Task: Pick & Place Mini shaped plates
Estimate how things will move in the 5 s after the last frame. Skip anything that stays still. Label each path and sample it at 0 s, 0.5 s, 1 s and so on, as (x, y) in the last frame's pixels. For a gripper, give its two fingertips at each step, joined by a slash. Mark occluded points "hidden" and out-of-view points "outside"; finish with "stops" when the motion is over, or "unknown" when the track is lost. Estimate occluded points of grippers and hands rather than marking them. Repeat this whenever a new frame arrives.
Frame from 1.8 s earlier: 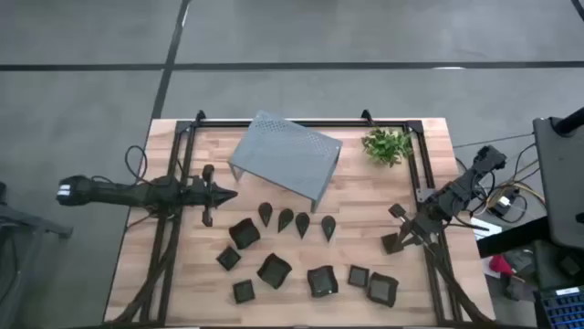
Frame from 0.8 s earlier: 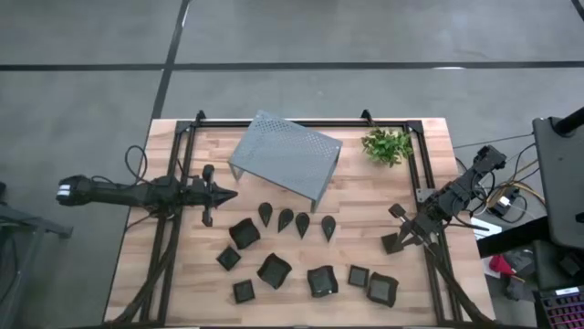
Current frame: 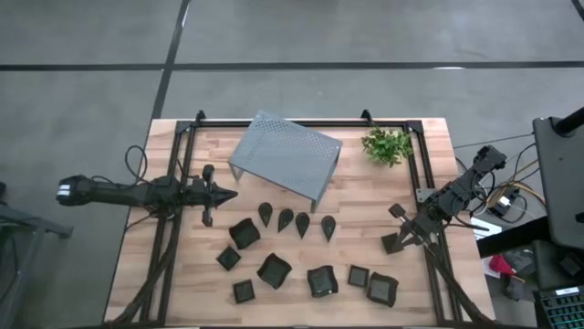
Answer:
black wavy square plate: (382, 289) (382, 289) (382, 289) (382, 289) (382, 289) hidden (382, 289) (382, 289) (383, 288) (375, 268) (349, 224)
robot's right gripper: (394, 251)/(394, 251) (397, 250)/(397, 250) (415, 233)/(415, 233) (376, 241)/(374, 235) (367, 271)/(366, 265) (371, 304)/(372, 299) (378, 308)/(379, 303) (377, 308)/(379, 303) (378, 304)/(379, 301) (379, 290)/(379, 290) (337, 248)/(337, 248)

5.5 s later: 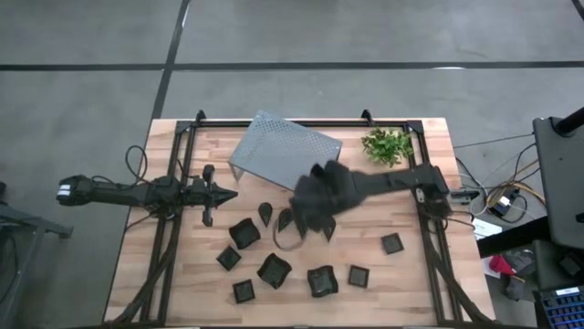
black wavy square plate: (323, 180) (321, 151) (317, 148) stops
robot's right gripper: (315, 191)/(315, 191) (316, 160)/(316, 160) (315, 162)/(315, 162) (314, 162)/(314, 162) (312, 163)/(313, 160) (305, 180)/(305, 175) (309, 227)/(309, 223) (301, 281)/(301, 276) (316, 296)/(316, 292) (321, 300)/(321, 296) (321, 302)/(321, 298)

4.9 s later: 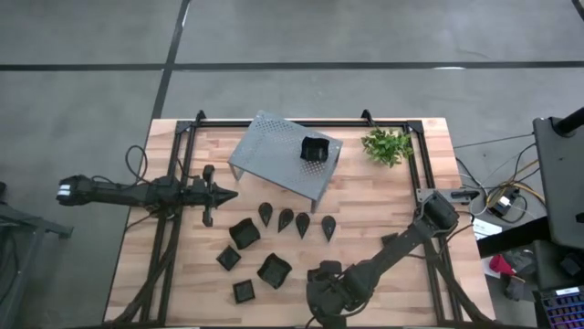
black wavy square plate: (322, 281) (322, 281) (324, 280) (328, 276) (324, 255) (310, 209) (309, 163) (317, 138) (319, 139) (317, 143) (316, 144)
robot's right gripper: (321, 303)/(321, 299) (320, 300)/(320, 296) (322, 300)/(322, 296) (324, 296)/(324, 296) (320, 267)/(320, 267) (304, 225)/(304, 225) (306, 171)/(306, 171) (311, 151)/(311, 151) (311, 153)/(311, 153) stops

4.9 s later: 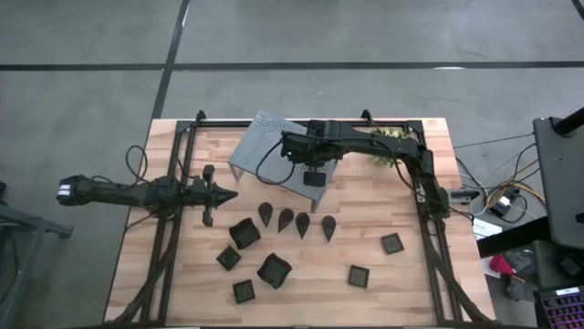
black wavy square plate: (274, 271) (274, 271) (274, 271) (274, 271) (274, 271) (274, 271) (274, 271) (274, 271) (277, 269) (284, 238) (293, 190)
robot's right gripper: (311, 156)/(311, 155) (306, 168)/(307, 161) (297, 194)/(297, 188) (292, 214)/(292, 207) (277, 255)/(274, 249) (281, 276)/(280, 272) (284, 282)/(282, 278) (285, 282)/(283, 279) (283, 280)/(283, 280) (284, 254)/(284, 254) (290, 206)/(290, 206)

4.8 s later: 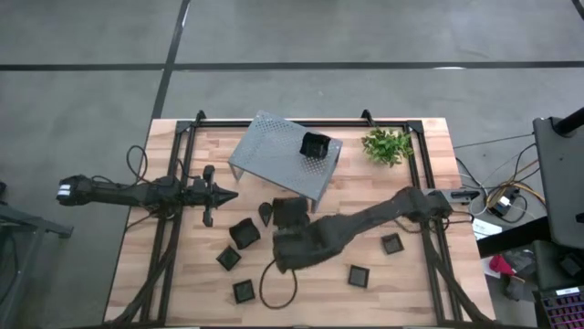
black wavy square plate: (288, 212) (299, 158) (314, 134) (317, 139) stops
robot's right gripper: (288, 225)/(288, 225) (296, 173)/(296, 173) (308, 148)/(308, 148) (310, 151)/(310, 151) (310, 150)/(310, 150) (311, 152)/(311, 152) (310, 156)/(311, 150) (307, 192)/(308, 185) (325, 245)/(325, 240) (346, 276)/(346, 272) (353, 290)/(354, 286)

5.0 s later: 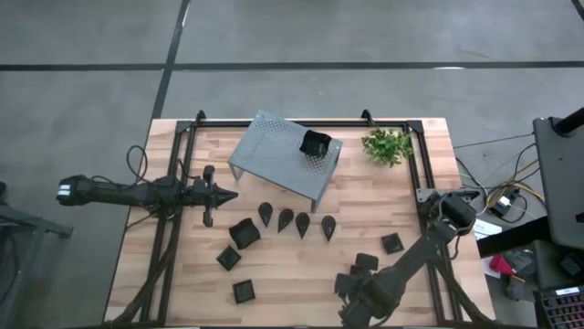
small black square plate: (359, 276) (359, 276) (359, 276) (360, 275) (352, 266) (335, 250) (314, 228) (302, 202) (302, 182) (307, 179) (308, 175)
robot's right gripper: (353, 290)/(354, 286) (356, 292)/(358, 287) (357, 291)/(359, 286) (359, 287)/(360, 285) (358, 277)/(358, 277) (335, 258)/(335, 257) (317, 241)/(317, 240) (301, 203)/(301, 203) (306, 188)/(306, 188) (309, 184)/(309, 184) (308, 181)/(308, 181)

